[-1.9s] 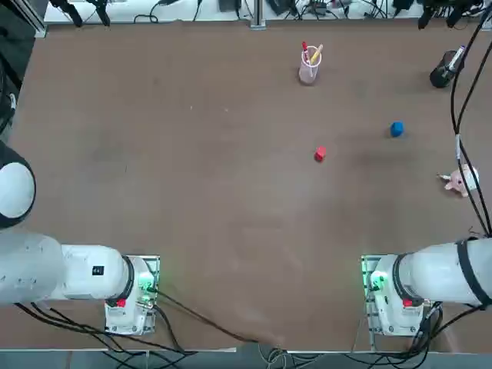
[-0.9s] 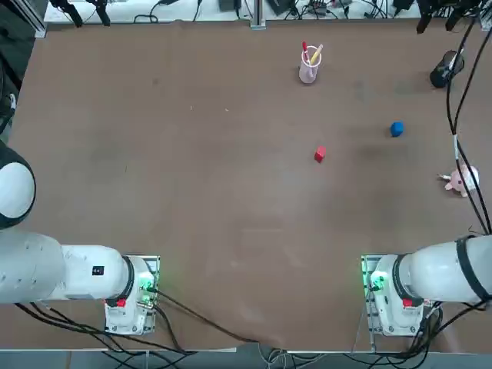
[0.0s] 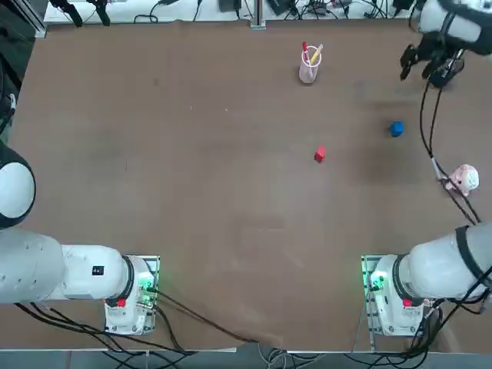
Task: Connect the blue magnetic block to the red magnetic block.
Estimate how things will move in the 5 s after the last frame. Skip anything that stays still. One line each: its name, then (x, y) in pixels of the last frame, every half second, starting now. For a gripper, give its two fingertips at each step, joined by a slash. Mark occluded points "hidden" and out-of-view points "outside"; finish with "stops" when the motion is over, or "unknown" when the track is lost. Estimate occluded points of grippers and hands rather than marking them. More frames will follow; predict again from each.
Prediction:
blue magnetic block: (397, 129) (397, 129) (397, 129) (397, 129) (397, 129) (397, 129) (392, 120) (385, 109) (378, 97) (368, 104) (363, 115)
right gripper: (403, 79)/(425, 78) (397, 98)/(417, 96) (391, 115)/(410, 112) (390, 123)/(408, 120) (390, 129)/(407, 126) (391, 131)/(404, 127) (386, 122)/(398, 119) (379, 111)/(391, 107) (372, 99)/(384, 95) (362, 107)/(374, 103) (357, 117)/(369, 113)

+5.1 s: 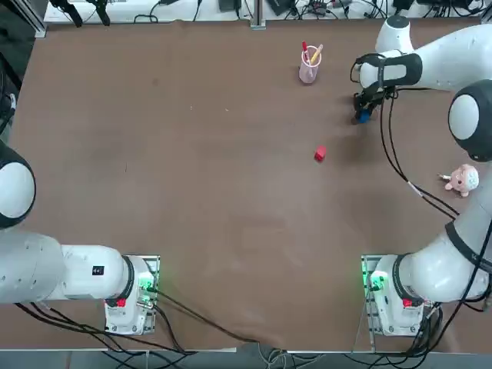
red magnetic block: (320, 154) (320, 154) (320, 154) (320, 154) (320, 154) (320, 154) (320, 154) (320, 154) (320, 154) (322, 150) (326, 133)
right gripper: (357, 118)/(369, 115) (357, 119)/(371, 115) (357, 111)/(375, 108) (344, 97)/(364, 95) (325, 114)/(345, 116) (313, 133)/(332, 140) (311, 145)/(329, 154) (312, 151)/(330, 160) (314, 152)/(328, 161) (316, 148)/(327, 155) (320, 131)/(330, 140)

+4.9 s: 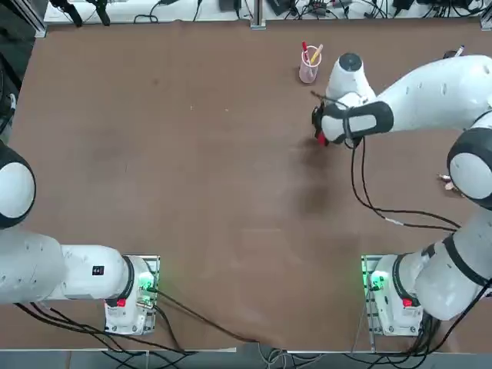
red magnetic block: (323, 138) (336, 120) (346, 108) (349, 108) (350, 110) (352, 112) (353, 112) (354, 113) stops
right gripper: (317, 136)/(327, 145) (331, 117)/(338, 128) (342, 105)/(347, 117) (346, 105)/(349, 118) (347, 106)/(350, 120) (349, 107)/(352, 122) (350, 108)/(353, 122) (351, 108)/(354, 122) (351, 108)/(355, 123) (353, 101)/(359, 119) (355, 77)/(363, 97)

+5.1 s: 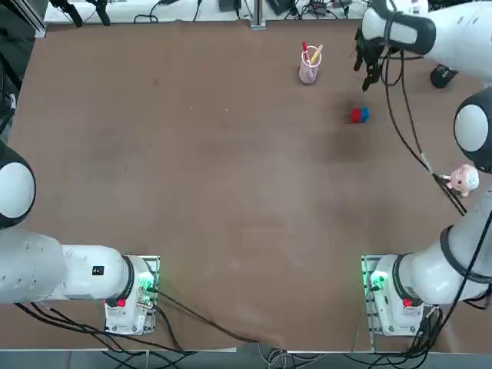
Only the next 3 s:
right gripper: (356, 70)/(364, 91) (360, 50)/(375, 68) (374, 31)/(396, 42) (394, 22)/(420, 29) (409, 16)/(437, 19) (421, 15)/(452, 17) (426, 18)/(457, 18)

